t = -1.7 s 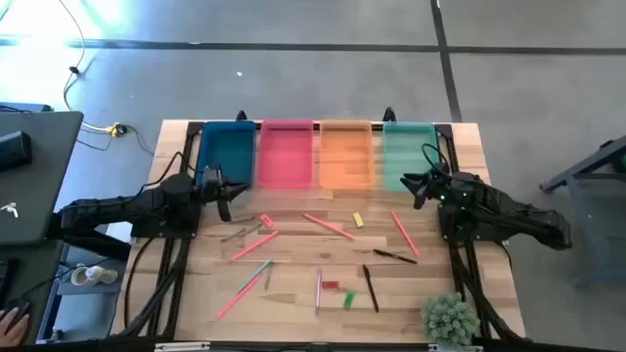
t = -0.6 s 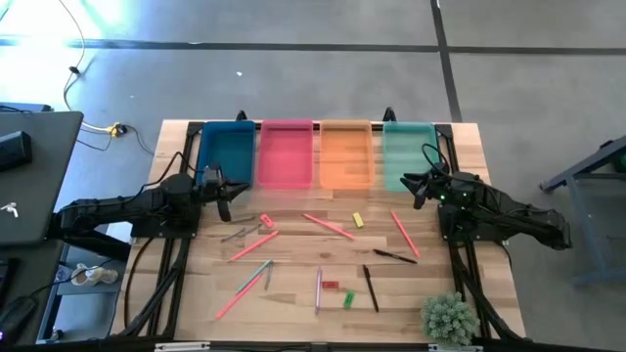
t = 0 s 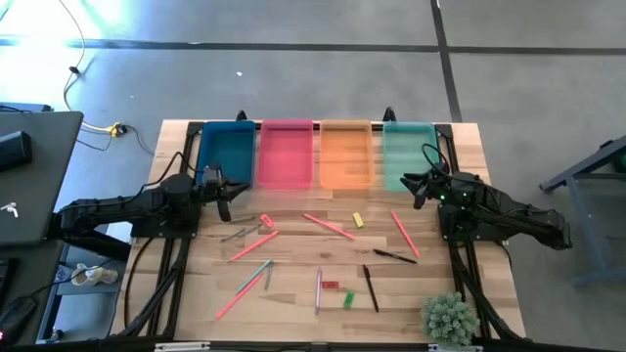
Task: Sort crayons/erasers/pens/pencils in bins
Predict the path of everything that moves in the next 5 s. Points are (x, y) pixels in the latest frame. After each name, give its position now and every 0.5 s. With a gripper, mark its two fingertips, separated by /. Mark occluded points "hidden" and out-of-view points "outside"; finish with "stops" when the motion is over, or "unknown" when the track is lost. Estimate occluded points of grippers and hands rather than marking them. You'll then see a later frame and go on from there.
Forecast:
robot's left gripper: (251, 185)/(251, 186) (251, 185)/(251, 186) (251, 185)/(251, 186) (251, 185)/(251, 185) (251, 184)/(251, 184) (251, 185)/(251, 185) (252, 191)/(252, 196) (251, 185)/(250, 192) (241, 161)/(240, 168) (252, 172)/(254, 179) (266, 184)/(268, 190)

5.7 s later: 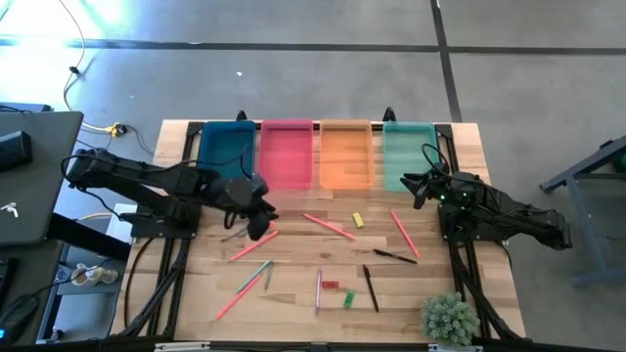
pink pencil: (253, 246) (253, 246) (253, 246) (253, 246) (253, 246) (254, 246) (256, 247) (258, 247) (274, 238) (286, 196) (286, 179)
robot's left gripper: (276, 212)/(279, 218) (270, 221)/(275, 226) (270, 230)/(274, 235) (271, 230)/(276, 235) (274, 229)/(279, 234) (273, 231)/(278, 236) (273, 233)/(276, 236) (274, 236)/(274, 236) (294, 219)/(294, 220) (300, 159)/(300, 159) (289, 119)/(289, 120)
robot's right gripper: (400, 179)/(403, 175) (400, 177)/(403, 175) (400, 177)/(403, 175) (400, 177)/(403, 176) (400, 178)/(403, 176) (400, 178)/(403, 176) (400, 176)/(403, 175) (398, 179)/(400, 177) (397, 185)/(397, 183) (399, 179)/(398, 177) (409, 149)/(411, 148)

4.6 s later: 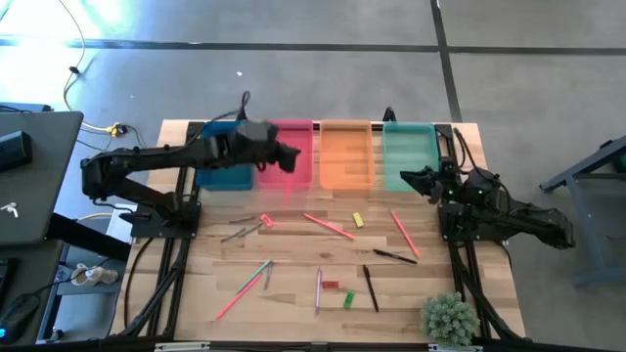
pink pencil: (288, 186) (285, 177) (283, 168) (281, 160) (290, 169) stops
robot's left gripper: (299, 146)/(299, 146) (289, 121)/(289, 122) (291, 137)/(292, 138) (291, 139)/(293, 140) (289, 133)/(295, 136) (276, 126)/(280, 130) (267, 151)/(271, 155) stops
robot's right gripper: (401, 174)/(400, 172) (407, 147)/(409, 146) (385, 159)/(388, 158) (375, 172)/(379, 169) (364, 181)/(368, 175) (368, 195)/(372, 190) (365, 209)/(371, 205) (363, 218)/(369, 215) (356, 216)/(366, 212) (354, 222)/(364, 217) (357, 222)/(364, 219)

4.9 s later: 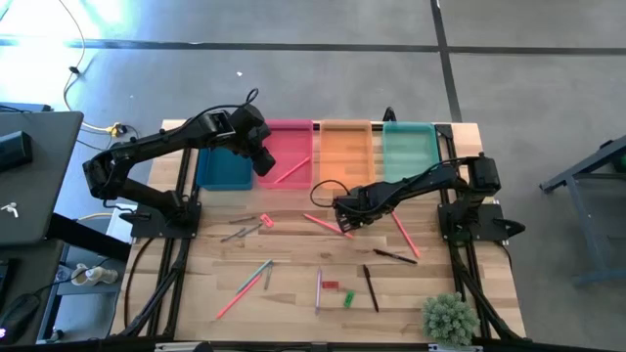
robot's left gripper: (267, 153)/(271, 158) (263, 151)/(267, 156) (257, 145)/(261, 150) (254, 142)/(258, 146) (254, 144)/(258, 148) (252, 157)/(256, 161) (245, 188)/(249, 193) (239, 219)/(241, 225) (242, 220)/(243, 226) (241, 214)/(243, 220) (243, 215)/(245, 221)
robot's right gripper: (355, 222)/(365, 219) (359, 221)/(363, 220) (347, 219)/(351, 217) (333, 187)/(336, 184) (343, 151)/(347, 150) (345, 154)/(348, 152) (343, 159)/(346, 156) (344, 160)/(350, 154) (346, 152)/(352, 146) stops

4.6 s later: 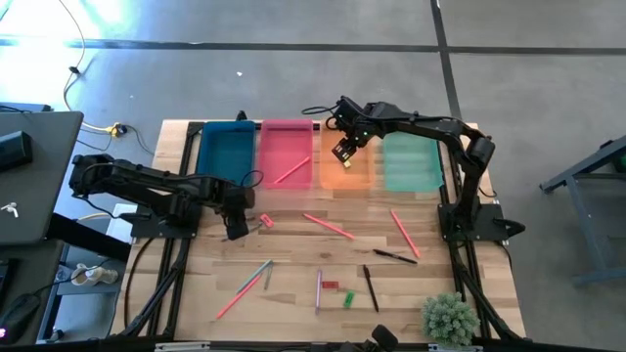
robot's left gripper: (242, 213)/(244, 220) (244, 216)/(246, 222) (245, 218)/(245, 219) (248, 215)/(248, 215) (249, 186)/(249, 186) (233, 148)/(234, 148) (235, 144)/(235, 144) (239, 147)/(239, 147) (238, 148)/(241, 150) (240, 138)/(246, 142) (251, 139)/(256, 143)
robot's right gripper: (346, 149)/(352, 143) (346, 149)/(352, 143) (348, 145)/(354, 139) (355, 141)/(361, 135) (356, 141)/(362, 135) (356, 142)/(362, 136) (350, 155)/(356, 149) (354, 170)/(361, 163) (367, 195)/(372, 187) (374, 223)/(379, 215) (379, 240)/(381, 230)

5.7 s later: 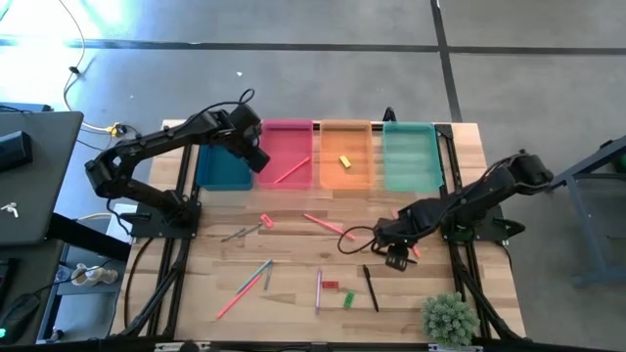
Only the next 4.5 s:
black pen: (395, 256) (395, 256) (395, 256) (393, 256) (380, 233) (379, 186) (390, 169) (404, 160) (409, 161) (410, 163)
robot's left gripper: (254, 155)/(259, 159) (253, 157)/(259, 161) (252, 158)/(257, 162) (250, 161)/(254, 165) (247, 156)/(252, 160) (247, 154)/(252, 159) (248, 153)/(253, 158) (248, 156)/(253, 159) (246, 164)/(255, 169) (246, 191)/(253, 198)
robot's right gripper: (393, 253)/(396, 245) (393, 258)/(395, 249) (393, 258)/(395, 252) (393, 256)/(393, 255) (378, 235)/(378, 235) (377, 183)/(377, 183) (393, 151)/(394, 150) (405, 153)/(406, 152) (407, 159)/(408, 158) (409, 162)/(410, 161)

